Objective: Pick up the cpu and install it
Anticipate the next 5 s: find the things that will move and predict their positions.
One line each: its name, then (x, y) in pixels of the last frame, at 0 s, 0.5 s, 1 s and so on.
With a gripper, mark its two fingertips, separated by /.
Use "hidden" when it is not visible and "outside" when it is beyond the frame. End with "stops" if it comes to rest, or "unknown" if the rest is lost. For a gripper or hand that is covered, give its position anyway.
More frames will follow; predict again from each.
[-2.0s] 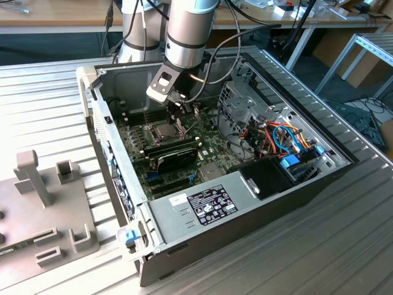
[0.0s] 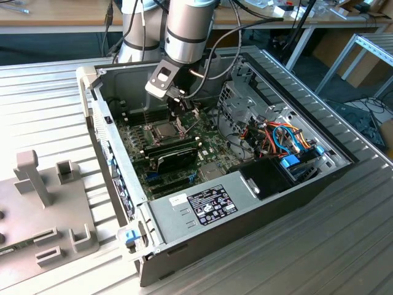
gripper: (172, 118)/(171, 117) (174, 111)/(173, 109) (174, 109)/(173, 107) (172, 109)/(171, 108) (172, 109)/(171, 108) (172, 110)/(170, 108) (172, 107)/(170, 105) (172, 105)/(170, 103) stops

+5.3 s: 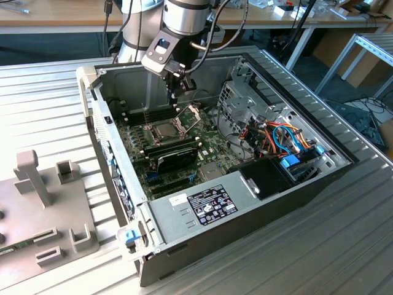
gripper: (172, 103)/(171, 102) (174, 103)/(173, 101) (178, 102)/(177, 100) (185, 101)/(183, 99) (191, 100)/(190, 98) (198, 99)/(196, 97) (204, 97)/(203, 96) (207, 98)/(206, 97) (207, 100)/(205, 98) stops

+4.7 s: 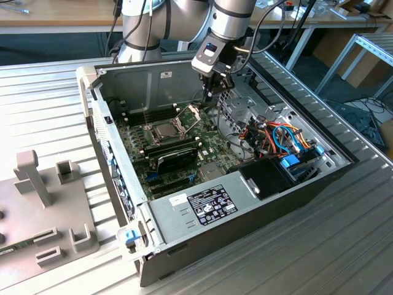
gripper: (207, 101)/(205, 100) (206, 103)/(205, 102) (206, 104)/(205, 102) (206, 105)/(204, 103) (205, 106)/(204, 105) (205, 107)/(204, 106) (205, 109)/(204, 107) (205, 110)/(203, 108) (204, 110)/(203, 108) (202, 111)/(201, 109) (201, 111)/(199, 109)

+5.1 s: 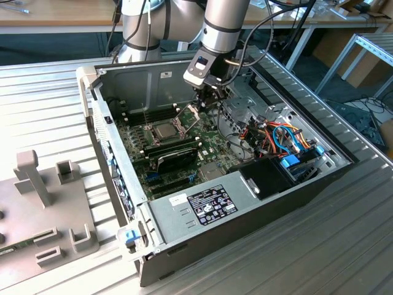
metal CPU socket retention bracket: (187, 118) (186, 117) (185, 117) (183, 118) (181, 118) (177, 121) (172, 124) (168, 127) (165, 129) stops
gripper: (200, 111)/(199, 109) (198, 111)/(197, 110) (196, 112)/(194, 110) (192, 113)/(191, 111) (189, 113)/(188, 111) (186, 113)/(185, 111) (183, 114)/(181, 112) (182, 114)/(181, 112) (179, 115)/(177, 113) (178, 115)/(177, 113) (172, 117)/(171, 115)

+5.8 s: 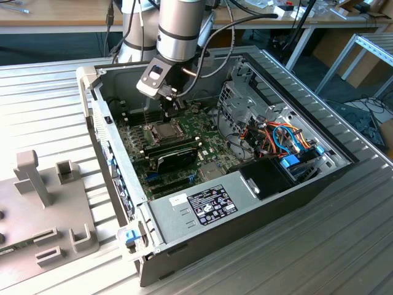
gripper: (165, 121)/(164, 119) (161, 123)/(160, 121) (161, 123)/(160, 121) (159, 125)/(158, 123) (159, 127)/(158, 125) (159, 127)/(158, 126) stops

